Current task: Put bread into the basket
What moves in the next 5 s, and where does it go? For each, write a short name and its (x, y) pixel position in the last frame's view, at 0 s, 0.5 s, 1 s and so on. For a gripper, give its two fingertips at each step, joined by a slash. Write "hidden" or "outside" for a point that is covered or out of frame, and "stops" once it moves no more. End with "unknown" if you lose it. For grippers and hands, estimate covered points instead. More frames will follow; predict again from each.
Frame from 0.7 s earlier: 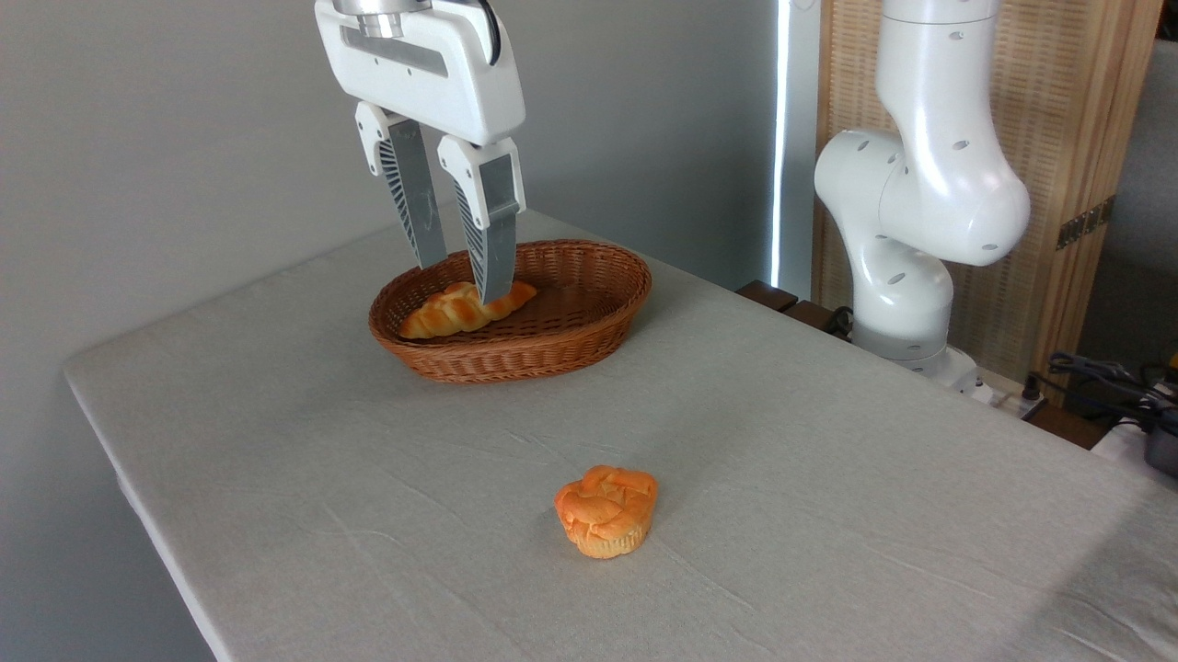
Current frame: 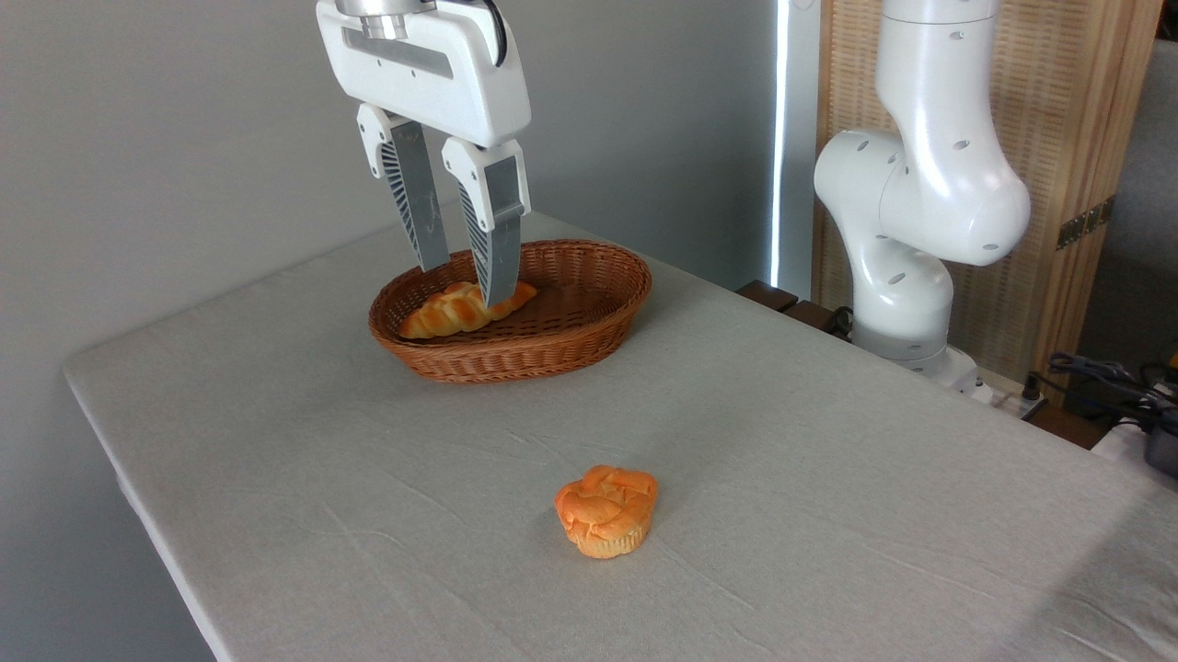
orange muffin-shaped bread: (606, 511) (606, 511) (606, 511) (606, 511) (606, 512) (606, 513) (607, 514) (574, 482) (512, 369) (510, 297) (532, 324)
robot gripper: (433, 269)/(495, 305) (461, 297)/(523, 335) (490, 326)/(552, 364) (520, 359)/(580, 398) (552, 409)/(607, 450) (584, 459)/(635, 501) (611, 500)/(654, 539) (582, 465)/(610, 487) (522, 353)/(546, 371) (518, 283)/(541, 297) (515, 288)/(544, 308)

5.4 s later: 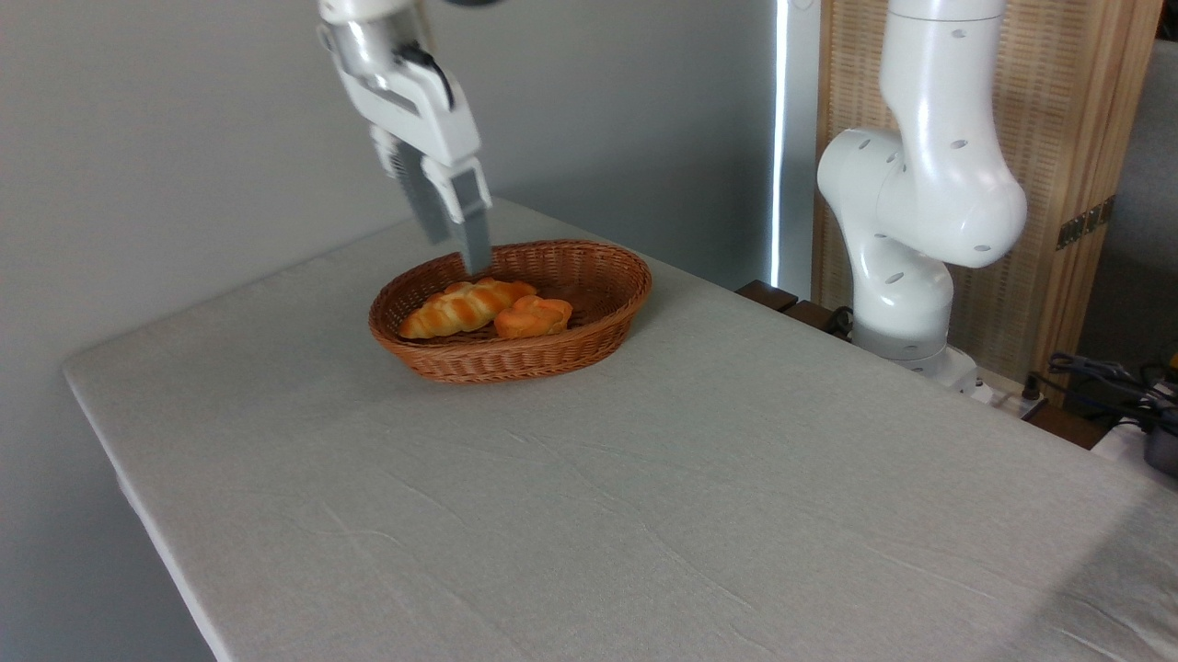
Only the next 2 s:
robot gripper: (438, 241)/(477, 274) (417, 265)/(466, 305) (412, 282)/(468, 325) (427, 289)/(487, 330) (436, 292)/(497, 333)

